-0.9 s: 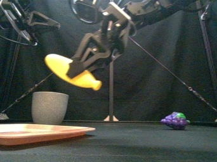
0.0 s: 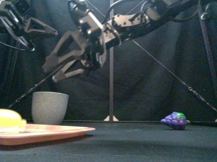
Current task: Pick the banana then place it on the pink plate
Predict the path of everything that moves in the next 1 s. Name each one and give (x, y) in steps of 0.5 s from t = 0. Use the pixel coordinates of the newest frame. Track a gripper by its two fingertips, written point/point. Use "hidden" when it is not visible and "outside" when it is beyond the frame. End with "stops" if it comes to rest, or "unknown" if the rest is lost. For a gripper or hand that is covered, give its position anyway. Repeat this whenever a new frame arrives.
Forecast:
right gripper: (44, 70)/(54, 80) (95, 38)/(97, 52) (116, 32)/(116, 45)

